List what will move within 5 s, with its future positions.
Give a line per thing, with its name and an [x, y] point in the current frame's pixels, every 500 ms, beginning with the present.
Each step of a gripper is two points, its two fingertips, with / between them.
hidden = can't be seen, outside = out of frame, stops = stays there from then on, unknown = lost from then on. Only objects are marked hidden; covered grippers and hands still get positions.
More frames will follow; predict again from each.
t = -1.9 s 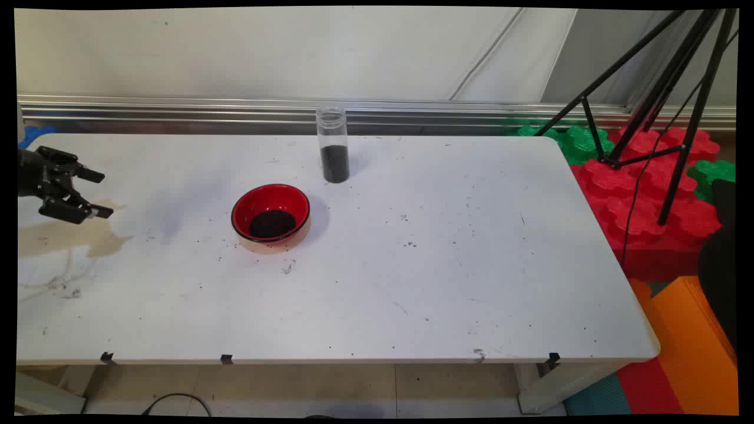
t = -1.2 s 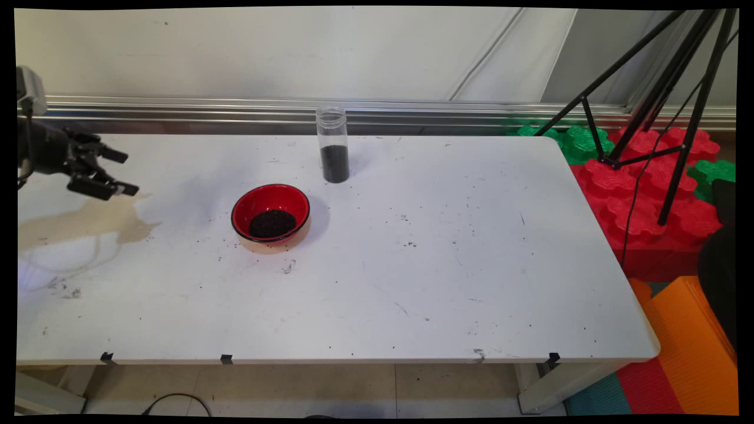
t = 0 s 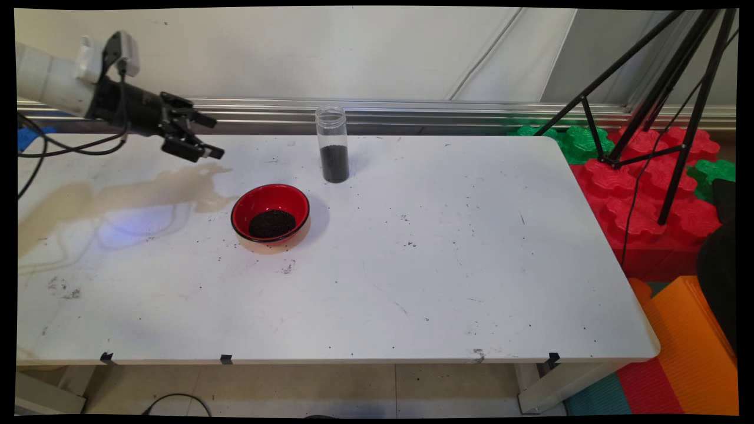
black two-finger gripper: [224, 154]/[217, 124] [248, 151]/[243, 120] [272, 150]/[270, 118] [293, 154]/[293, 123] [307, 157]/[309, 127] [318, 158]/[321, 130] [325, 159]/[327, 132] [331, 160]/[332, 133] [337, 162]/[336, 136] [342, 160]/[340, 142] [345, 159]/[342, 145]

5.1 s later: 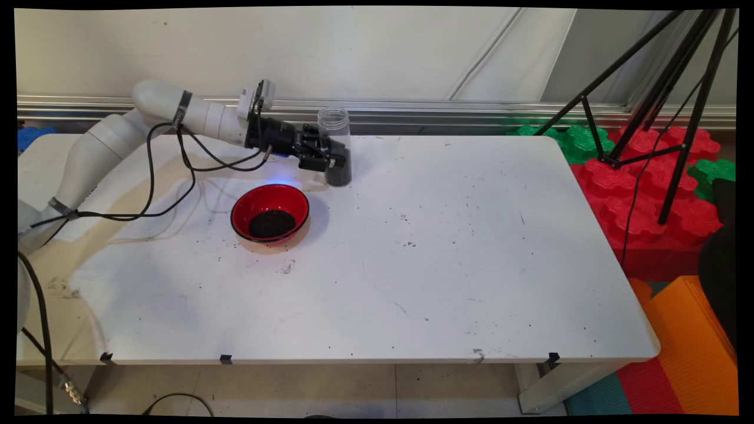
clear jar of dark grains: [336, 147] [333, 143] [322, 128] [311, 123] [300, 118] [289, 116] [284, 123] [280, 130] [275, 135] [268, 140] [263, 144]
black two-finger gripper: [345, 159]/[342, 145] [342, 155]/[339, 141] [331, 144]/[329, 130] [320, 139]/[317, 124] [309, 135]/[306, 119] [300, 134]/[295, 117] [295, 141]/[291, 117] [290, 147]/[289, 120] [285, 150]/[288, 123] [278, 150]/[282, 127] [272, 149]/[277, 131]

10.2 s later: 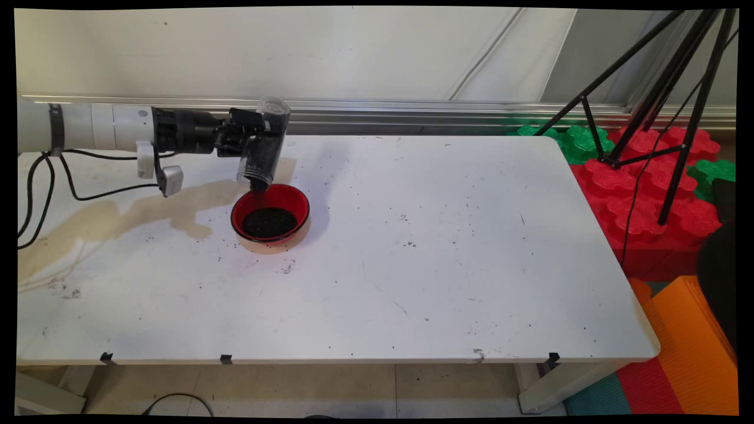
clear jar of dark grains: [265, 144] [264, 143] [260, 143] [257, 139] [255, 135] [253, 129] [251, 121] [241, 126] [232, 131] [218, 160] [207, 193]
black two-finger gripper: [275, 140]/[279, 135] [273, 142]/[278, 132] [269, 146]/[275, 129] [267, 146]/[273, 123] [266, 147]/[271, 116] [267, 145]/[269, 111] [269, 142]/[265, 109] [260, 151]/[256, 120] [251, 159]/[247, 131] [236, 188]/[234, 160] [225, 219]/[227, 193]

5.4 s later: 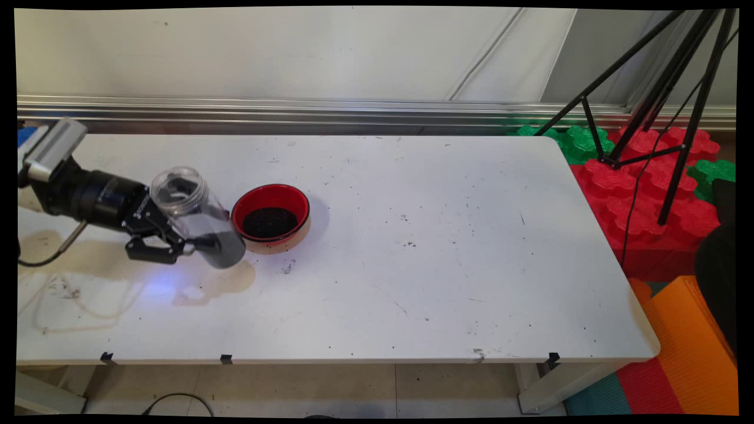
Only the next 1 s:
clear jar of dark grains: [199, 219] [200, 244] [204, 260]
black two-finger gripper: [216, 245]/[220, 219] [216, 268]/[220, 242] [217, 281]/[223, 257]

